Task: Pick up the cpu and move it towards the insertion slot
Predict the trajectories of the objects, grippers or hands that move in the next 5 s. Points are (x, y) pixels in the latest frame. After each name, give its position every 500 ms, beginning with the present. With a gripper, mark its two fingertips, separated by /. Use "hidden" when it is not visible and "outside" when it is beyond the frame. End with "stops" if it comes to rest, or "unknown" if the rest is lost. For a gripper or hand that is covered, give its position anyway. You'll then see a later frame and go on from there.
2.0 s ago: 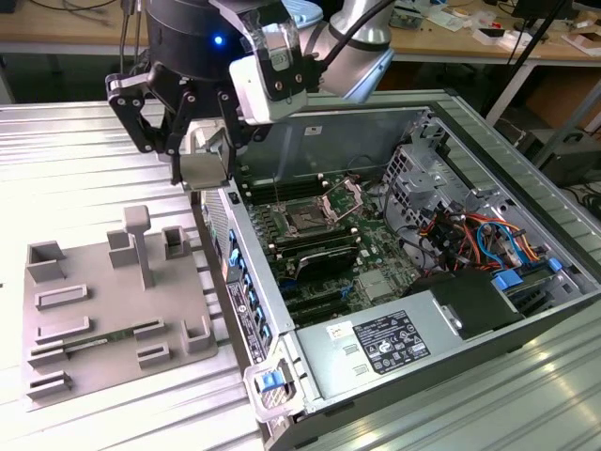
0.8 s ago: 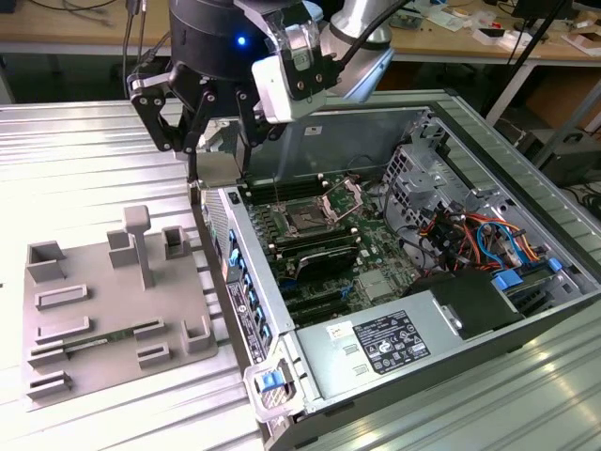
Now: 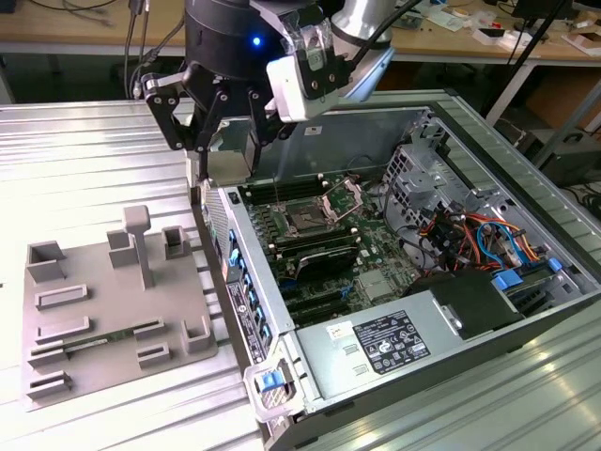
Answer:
square silver CPU: (228, 167) (234, 166) (239, 166) (243, 165) (249, 165) (255, 164) (261, 163) (268, 163) (275, 162) (280, 162) (285, 161)
gripper: (249, 168)/(206, 173) (253, 167)/(211, 173) (259, 167)/(217, 172) (263, 166)/(222, 172) (268, 165)/(228, 171) (273, 165)/(233, 170) (280, 164)/(240, 169) (287, 163)/(247, 169) (293, 163)/(254, 168) (297, 162)/(259, 167) (303, 162)/(265, 166)

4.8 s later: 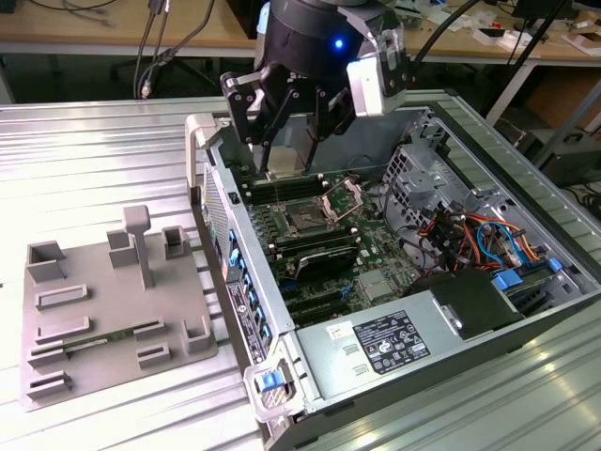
square silver CPU: (284, 162) (288, 161) (293, 161) (298, 160) (302, 160) (307, 160) (312, 159) (317, 159) (322, 158) (327, 158) (332, 157)
gripper: (301, 162)/(263, 167) (306, 161)/(268, 166) (310, 161)/(273, 166) (315, 160)/(278, 165) (319, 160)/(283, 165) (324, 159)/(288, 164) (329, 159)/(293, 163) (333, 158)/(298, 163) (338, 158)/(303, 162) (342, 157)/(308, 162) (348, 157)/(314, 161)

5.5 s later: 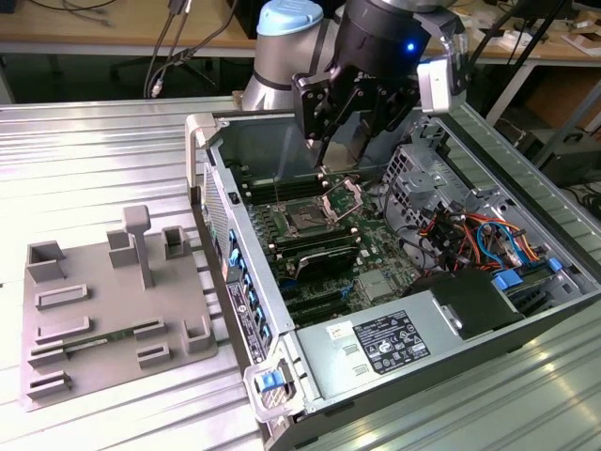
square silver CPU: (337, 157) (341, 157) (346, 156) (350, 156) (354, 156) (357, 156) (360, 156) (363, 156) (366, 156) (369, 156) (372, 156)
gripper: (351, 156)/(318, 161) (355, 156)/(322, 160) (359, 155)/(326, 160) (364, 155)/(332, 159) (368, 155)/(336, 159) (370, 155)/(338, 159) (373, 155)/(341, 160) (375, 155)/(344, 160) (378, 155)/(347, 160) (380, 156)/(350, 160) (383, 156)/(353, 160)

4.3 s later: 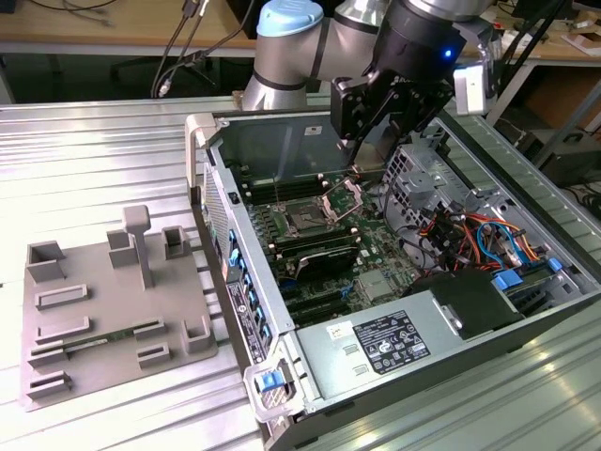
square silver CPU: (368, 156) (371, 156) (374, 156) (376, 157) (379, 157) (382, 157) (384, 157) (387, 157) (390, 157) (393, 157) (395, 157)
gripper: (379, 155)/(348, 160) (382, 156)/(351, 160) (385, 156)/(355, 160) (388, 156)/(358, 160) (391, 156)/(361, 160) (394, 156)/(364, 160) (396, 156)/(366, 160) (397, 156)/(368, 160) (400, 156)/(371, 160) (403, 156)/(374, 160) (405, 156)/(377, 160)

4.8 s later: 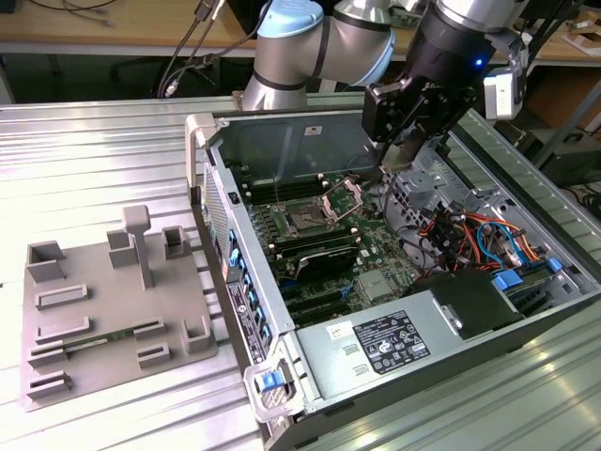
square silver CPU: (394, 157) (397, 157) (399, 157) (401, 157) (404, 157) (406, 157) (408, 157) (409, 157) (411, 158) stops
gripper: (404, 156)/(376, 160) (407, 156)/(378, 161) (409, 157)/(381, 161) (411, 157)/(383, 161) (413, 157)/(385, 161) (414, 157)/(387, 161) (416, 158)/(389, 162) (417, 158)/(390, 162) (419, 158)/(392, 162) stops

